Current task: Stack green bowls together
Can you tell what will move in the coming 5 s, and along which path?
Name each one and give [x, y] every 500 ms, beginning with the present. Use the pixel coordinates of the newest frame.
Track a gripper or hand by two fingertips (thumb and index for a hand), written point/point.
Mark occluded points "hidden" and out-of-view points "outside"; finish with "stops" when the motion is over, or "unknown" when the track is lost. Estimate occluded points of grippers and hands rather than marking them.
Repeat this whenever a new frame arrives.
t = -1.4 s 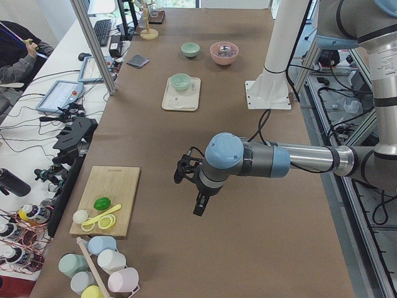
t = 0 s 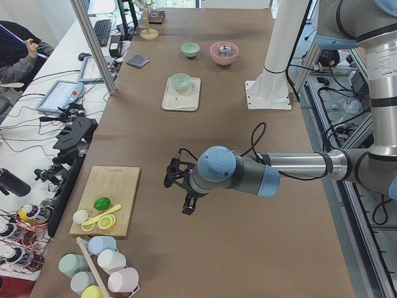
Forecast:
green bowl: hidden hidden hidden [218, 168] [218, 168] [218, 168] [218, 168] [218, 168] [218, 168] [217, 160] [215, 150]
robot's left gripper: [186, 206]/[193, 183] [188, 187]/[195, 165] [191, 182]/[194, 162] [196, 179]/[198, 160] [204, 173]/[206, 155] [208, 180]/[211, 164] [212, 183]/[215, 168] [215, 182]/[218, 171] [216, 179]/[218, 174] [217, 175]/[217, 175] [214, 160]/[214, 159]
robot's right gripper: [204, 1]/outside [201, 7]/[201, 3] [200, 12]/[201, 6] [198, 16]/[200, 11] stops

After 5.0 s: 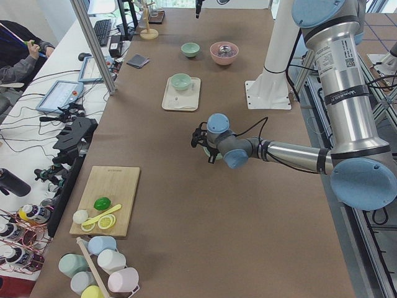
green bowl: [215, 150] [207, 124] [199, 99] [191, 74] [184, 73] [182, 75] [182, 77] stops
hand on the right: [47, 54]/[48, 57] [43, 50]/[43, 51] [39, 46]/[37, 44] [35, 42]/[31, 38] stops
robot's left gripper: [214, 159]/[214, 158] [200, 130]/[200, 130] [195, 95]/[195, 95] [193, 82]/[193, 82] [186, 80]/[186, 79] [184, 81]/[184, 81] [184, 84]/[184, 83] stops

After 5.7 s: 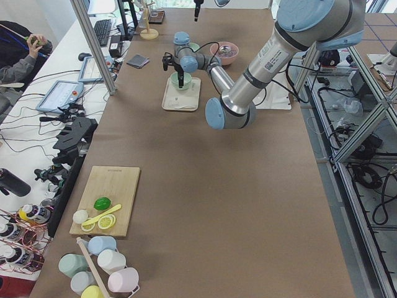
green bowl: [190, 50] [190, 50] [190, 50] [191, 50] [191, 50] [189, 49] [185, 48] [180, 48] [177, 55] [179, 68] [179, 72]
robot's left gripper: [181, 88]/[180, 79] [182, 110]/[184, 97] [178, 147]/[185, 132] [177, 162]/[186, 146] [178, 163]/[186, 147] [178, 163]/[186, 147] [178, 164]/[186, 148] [173, 181]/[183, 164] [170, 203]/[182, 184] [170, 206]/[183, 187] [171, 206]/[183, 187]
robot's right gripper: [196, 22]/[198, 16] [194, 29]/[196, 23] [192, 38]/[194, 32] [192, 46]/[193, 40] [194, 46]/[195, 43] [194, 45]/[195, 44] [189, 42]/[189, 42] [181, 41]/[181, 41] [180, 51]/[180, 51] [184, 64]/[184, 63] [185, 71]/[185, 71]

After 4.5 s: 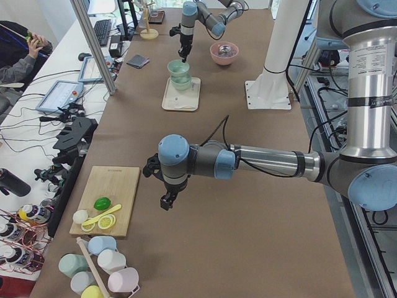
green bowl: [179, 68] [179, 71] [180, 75] stops
robot's left gripper: [170, 206]/[183, 187] [170, 206]/[183, 187] [170, 206]/[183, 187] [171, 206]/[183, 187] [171, 206]/[183, 187] [171, 205]/[184, 186] [172, 207]/[185, 188] [180, 217]/[191, 197] [183, 220]/[191, 197] [184, 222]/[191, 200] [181, 216]/[189, 194]
robot's right gripper: [184, 63]/[184, 63] [185, 71]/[185, 71] [185, 72]/[186, 72] [186, 72]/[186, 72] [186, 72]/[186, 72] [183, 72]/[186, 70] [177, 62]/[182, 57] [174, 45]/[178, 39] [179, 20]/[179, 14] [195, 8]/[194, 2] [200, 5]/outside

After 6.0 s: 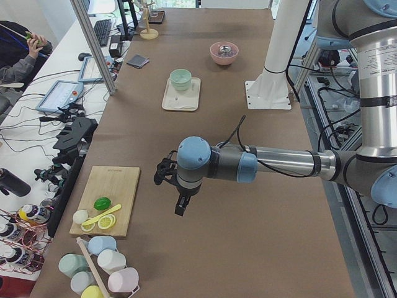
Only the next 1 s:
hand on the right: [35, 39]/[29, 34] [36, 41]/[33, 37] [37, 38]/[38, 39]

